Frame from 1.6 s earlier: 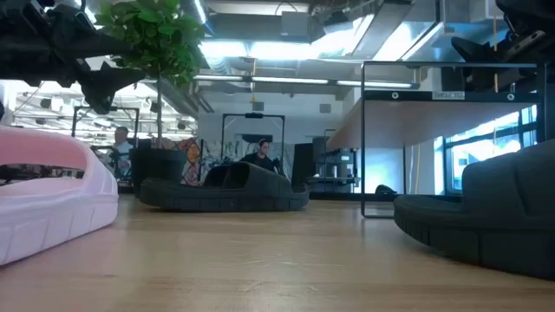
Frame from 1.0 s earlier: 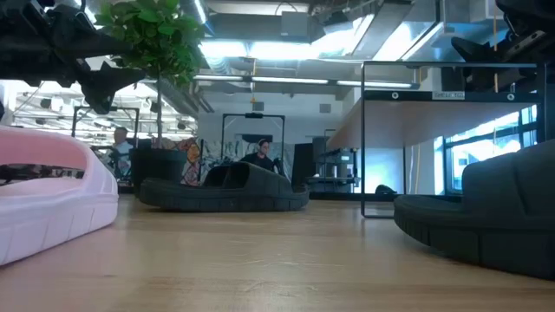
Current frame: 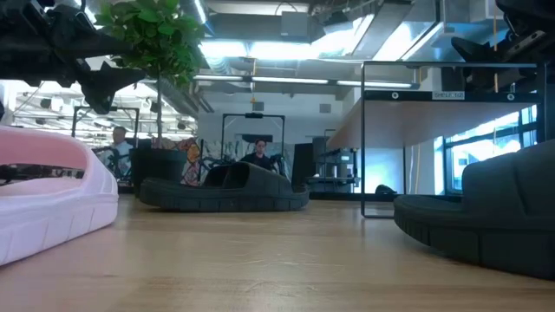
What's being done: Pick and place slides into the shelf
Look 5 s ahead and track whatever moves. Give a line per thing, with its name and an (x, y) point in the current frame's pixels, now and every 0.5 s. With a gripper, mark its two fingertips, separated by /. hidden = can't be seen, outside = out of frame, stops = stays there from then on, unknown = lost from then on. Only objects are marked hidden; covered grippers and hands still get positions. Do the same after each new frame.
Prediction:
robot's right gripper: (496, 2)/(453, 40) (487, 14)/(450, 35) (490, 2)/(451, 40) outside/(457, 23) outside outside outside outside outside outside outside

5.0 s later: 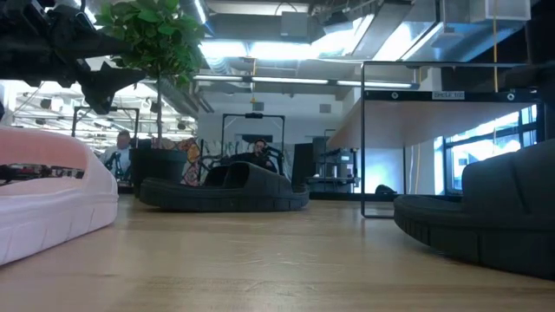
black slide sandal: hidden hidden hidden hidden hidden hidden (333, 9) (333, 21) (334, 31) (336, 33) (335, 36)
robot's left gripper: (145, 75)/(132, 51) (145, 75)/(132, 51) (145, 75)/(132, 51) (145, 75)/(132, 51) (145, 74)/(132, 50) (145, 60)/(132, 29) (150, 29)/outside outside outside outside outside
robot's right gripper: outside outside outside outside outside outside (347, 25)/(347, 25) (346, 54)/(346, 54) (346, 54)/(346, 54) (352, 59)/(352, 59) (350, 60)/(350, 60)

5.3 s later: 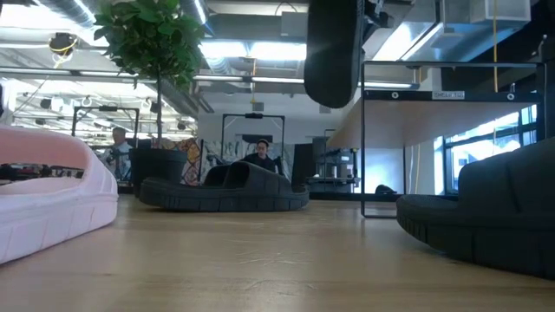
black slide sandal: (334, 37) (334, 37) (334, 36) (335, 34) (338, 23) (341, 14) (346, 7) (360, 8) hidden hidden (382, 9)
robot's left gripper: outside outside outside/(327, 5) outside outside outside outside outside outside outside outside
robot's right gripper: (346, 63)/(346, 63) (345, 62)/(345, 62) (344, 61)/(344, 61) (342, 60)/(342, 60) (342, 59)/(345, 60) outside outside outside outside outside outside

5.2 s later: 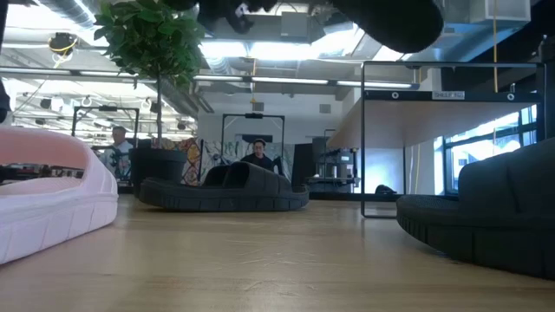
black slide sandal: (382, 9) (386, 14) (403, 35) (416, 55) (425, 60) (430, 65) (430, 73) (427, 81) (436, 81) (446, 81) (446, 81)
wooden shelf with black metal frame: (430, 134) (430, 134) (430, 134) (432, 134) (439, 134) (444, 134) (445, 134) (446, 134) (450, 134) stops
robot's left gripper: outside outside (337, 22)/(335, 26) (348, 45)/(345, 49) (360, 52)/(356, 59) (363, 55)/(358, 64) (364, 63)/(357, 71) (350, 80)/(340, 83) (362, 83)/(354, 87) (358, 90)/(350, 90) (297, 52)/(291, 37)

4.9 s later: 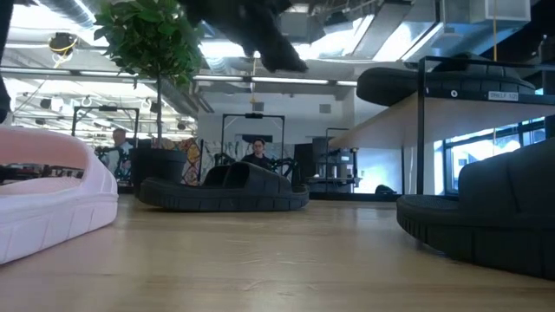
robot's left gripper: (305, 67)/(298, 57) (283, 26)/(275, 3) (219, 41)/(219, 27) (206, 41)/(204, 26) (212, 48)/(207, 41) (222, 79)/(208, 79) (223, 66)/(209, 62) (219, 58)/(204, 56) (197, 65)/(180, 63) (188, 58)/(166, 55) (186, 56)/(164, 52)
robot's right gripper: outside outside (392, 3)/(398, 13) (372, 6)/(378, 15) (372, 6)/(377, 14) (372, 6)/(377, 15) (373, 7)/(377, 14) outside outside outside outside

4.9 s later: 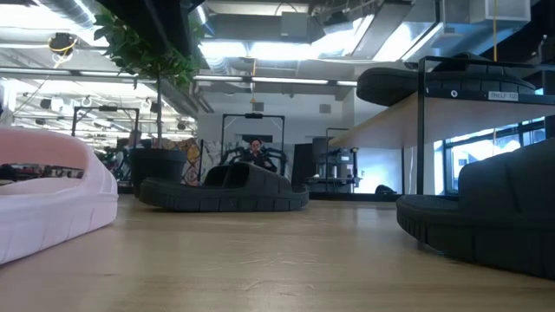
black slide sandal: (495, 212) (490, 211) (491, 208) (491, 208) (490, 208) (471, 105) (425, 39) (338, 26) (303, 23) (302, 26) (300, 28)
robot's left gripper: (186, 56)/(164, 52) (186, 56)/(164, 52) (188, 55)/(167, 51) (189, 55)/(167, 50) (189, 55)/(167, 50) (182, 53)/(160, 44) outside outside outside outside outside
robot's right gripper: outside outside/(548, 164) outside/(488, 146) outside/(483, 144) outside/(495, 149) (514, 122)/(511, 122) outside outside (308, 28)/(308, 28) (306, 34)/(306, 34) (301, 31)/(301, 31)

